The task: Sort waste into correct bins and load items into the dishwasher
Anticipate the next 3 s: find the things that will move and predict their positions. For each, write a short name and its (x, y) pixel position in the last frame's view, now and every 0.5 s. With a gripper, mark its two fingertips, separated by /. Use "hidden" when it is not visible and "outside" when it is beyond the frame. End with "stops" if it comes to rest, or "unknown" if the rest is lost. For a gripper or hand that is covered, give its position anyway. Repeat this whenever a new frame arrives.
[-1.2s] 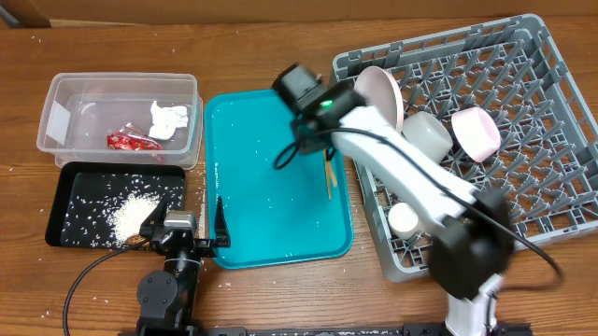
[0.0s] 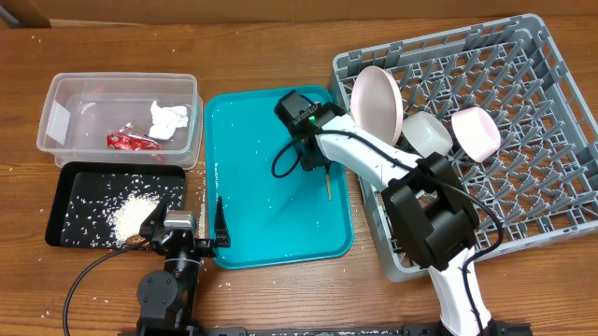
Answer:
wooden chopstick: (324, 150) hidden hidden hidden (362, 140) stops
robot's right gripper: (317, 158)/(337, 150) (321, 148)/(321, 148) (371, 114)/(383, 111) (324, 146)/(384, 117) (505, 171)/(583, 169) (449, 188)/(500, 190) (430, 188)/(476, 187)

